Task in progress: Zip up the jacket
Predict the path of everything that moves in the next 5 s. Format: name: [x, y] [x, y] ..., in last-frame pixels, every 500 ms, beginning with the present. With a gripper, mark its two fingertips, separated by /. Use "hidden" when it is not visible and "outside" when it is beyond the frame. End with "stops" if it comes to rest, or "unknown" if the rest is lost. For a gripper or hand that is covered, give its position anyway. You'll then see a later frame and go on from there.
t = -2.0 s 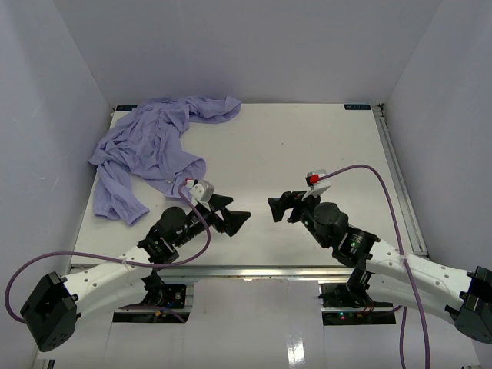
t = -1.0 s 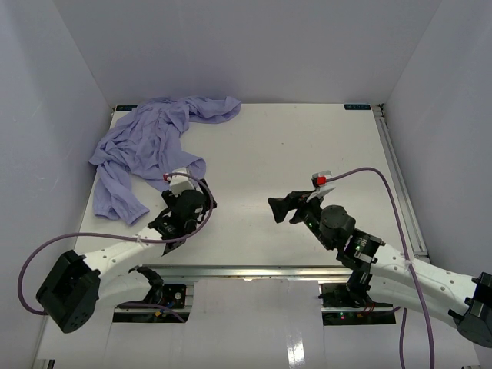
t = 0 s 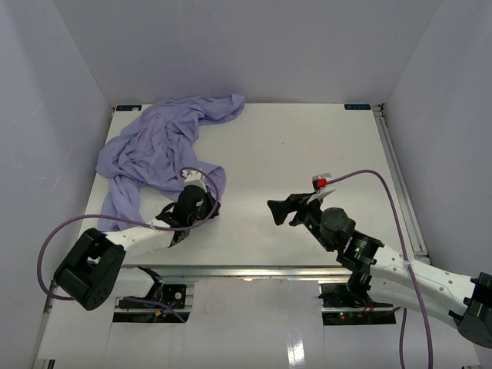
lavender jacket: [162, 152] [180, 173] [180, 174] [180, 174] [182, 176] [187, 180] [191, 182] stops
robot's left gripper: [219, 204]/[219, 204] [244, 211]/[257, 218] [216, 198]/[234, 199] [199, 200]/[218, 197] [205, 203]/[223, 201] [213, 202]/[218, 202] [224, 200]/[224, 200] [227, 200]/[228, 200] [214, 204]/[222, 202] [201, 201]/[213, 197] [203, 205]/[215, 202]
robot's right gripper: [268, 201]/[289, 195] [274, 197]/[296, 192] [250, 188]/[274, 181] [239, 201]/[256, 197] [244, 226]/[250, 224] [245, 231]/[250, 228] [243, 226]/[256, 219] [240, 221]/[256, 211] stops

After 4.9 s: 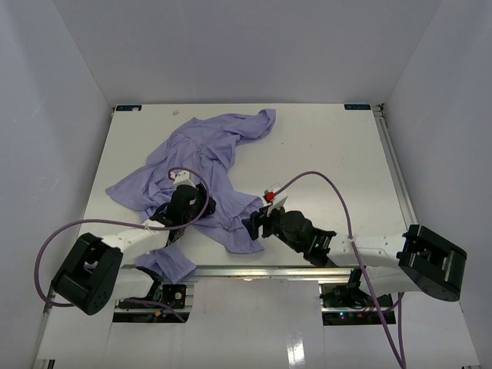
lavender jacket: [192, 183] [192, 183] [192, 183] [192, 183] [193, 184] [200, 187] [204, 189] stops
robot's left gripper: [202, 205]/[214, 201] [205, 205]/[216, 202] [212, 201]/[221, 200] [218, 203]/[225, 202] [223, 199]/[225, 199] [227, 200]/[228, 200] [230, 201]/[230, 201] [230, 201]/[230, 201] [230, 200]/[230, 200] [221, 198]/[229, 200] [220, 195]/[229, 195]
robot's right gripper: [242, 220]/[259, 209] [242, 220]/[259, 209] [244, 220]/[260, 209] [244, 220]/[260, 209] [243, 222]/[259, 211] [237, 221]/[251, 207] [231, 225]/[240, 213] [230, 222]/[236, 215] [230, 217]/[234, 214] [232, 215]/[232, 215] [233, 210]/[233, 210]

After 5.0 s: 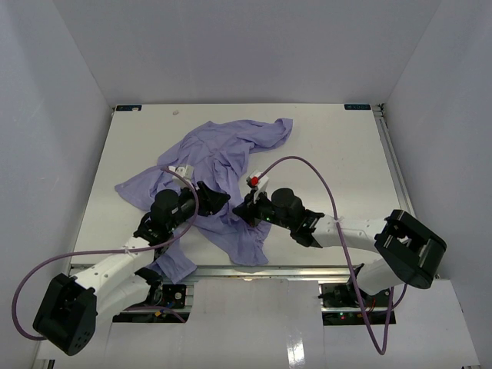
lavender jacket: [204, 189] [204, 190] [206, 191] [207, 192] [207, 192] [207, 192] [211, 190] [231, 180] [243, 177] [244, 177] [234, 181]
robot's left gripper: [221, 195]/[229, 195] [235, 206]/[239, 207] [239, 210]/[239, 210] [240, 209]/[240, 209] [240, 209]/[240, 209] [222, 194]/[231, 194] [170, 214]/[181, 201] [191, 186]/[203, 177] [180, 187]/[195, 176] [178, 198]/[180, 196] [145, 179]/[146, 177]
robot's right gripper: [233, 210]/[233, 210] [235, 213]/[236, 213] [235, 217]/[238, 213] [234, 220]/[240, 213] [235, 218]/[235, 218] [242, 221]/[242, 221] [252, 218]/[252, 218] [262, 216]/[262, 216] [269, 211]/[269, 211] [273, 209]/[273, 208] [274, 207]/[274, 207]

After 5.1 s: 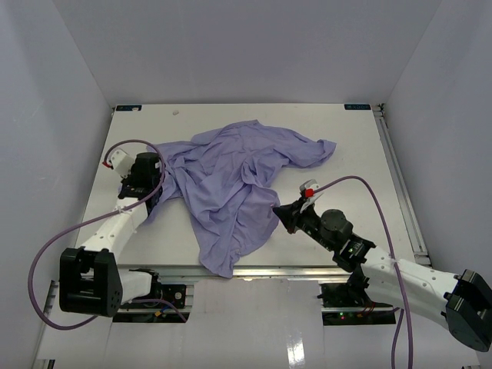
lavender jacket: [232, 182] [230, 184] [230, 184] [231, 188] [232, 193] [243, 194] stops
robot's left gripper: [143, 178]/[146, 174] [146, 172]/[159, 159] [179, 165]/[180, 164] [175, 145]/[175, 145] [196, 194]/[196, 194] [222, 202]/[234, 202] [187, 162]/[202, 156] [184, 182]/[185, 181] [189, 170]/[189, 170] [236, 190]/[237, 190] [216, 178]/[230, 178]
robot's right gripper: [274, 208]/[274, 207] [274, 208]/[274, 208] [272, 209]/[272, 209] [272, 210]/[272, 210] [272, 210]/[273, 210] [284, 200]/[284, 200] stops

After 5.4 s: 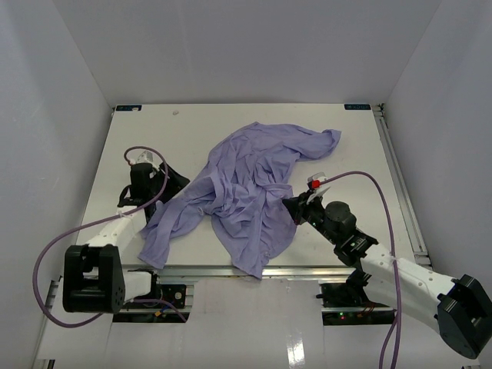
robot's left gripper: [178, 189]/[189, 180] [189, 194]/[190, 193] [179, 167]/[179, 167] [228, 186]/[228, 186] [252, 178]/[254, 179] [240, 189]/[254, 204] [220, 174]/[236, 173] [243, 189]/[255, 188] [250, 192]/[263, 193] [248, 199]/[258, 199] [244, 197]/[256, 196]

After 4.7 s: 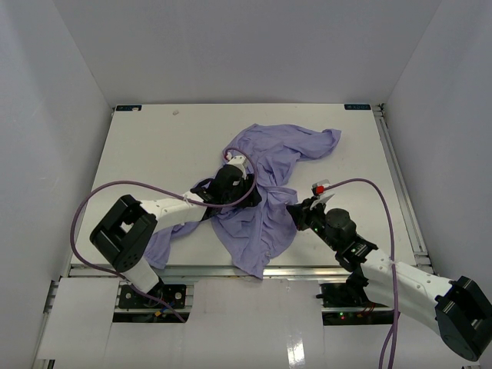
robot's left gripper: [248, 197]/[260, 198] [244, 192]/[256, 189] [249, 198]/[258, 196] [248, 203]/[254, 201] [252, 196]/[252, 196] [251, 192]/[251, 192] [252, 190]/[252, 190] [255, 196]/[255, 196] [249, 199]/[249, 199] stops
robot's right gripper: [288, 206]/[288, 206] [288, 206]/[288, 206] [288, 205]/[288, 205] [288, 205]/[288, 205] [288, 205]/[288, 205] [287, 208]/[287, 208] [286, 210]/[286, 210] [277, 213]/[277, 213] [266, 217]/[266, 217] [260, 218]/[261, 217] [257, 220]/[258, 220]

